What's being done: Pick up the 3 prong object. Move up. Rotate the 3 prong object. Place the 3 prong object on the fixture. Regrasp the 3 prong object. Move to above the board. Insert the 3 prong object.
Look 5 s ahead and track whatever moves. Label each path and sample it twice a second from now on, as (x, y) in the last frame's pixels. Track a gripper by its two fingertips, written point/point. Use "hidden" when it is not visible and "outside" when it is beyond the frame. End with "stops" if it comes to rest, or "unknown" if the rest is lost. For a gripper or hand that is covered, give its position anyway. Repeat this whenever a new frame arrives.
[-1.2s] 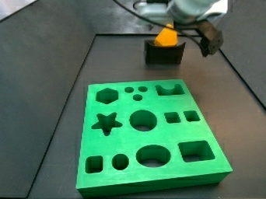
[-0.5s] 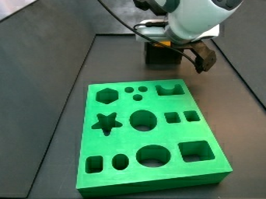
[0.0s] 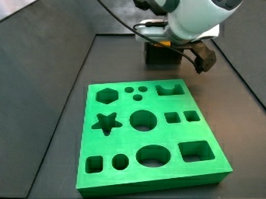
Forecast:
orange three-prong object: (166, 38) (164, 31) (165, 14) hidden hidden hidden hidden hidden hidden hidden (129, 12)
gripper: (169, 44)/(158, 44) (169, 33)/(157, 33) (169, 16)/(157, 16) outside outside outside outside outside outside outside (141, 4)/outside

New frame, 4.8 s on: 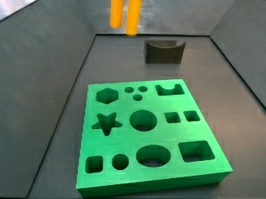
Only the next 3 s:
orange three-prong object: (127, 4) (132, 23) (137, 42) (140, 62) (140, 67) (139, 71) (140, 74)
gripper: outside (147, 25)/(129, 18) (148, 47)/(131, 39) (146, 65)/(130, 58) (146, 71)/(131, 64) (144, 77)/(130, 69) (142, 85)/(129, 78)

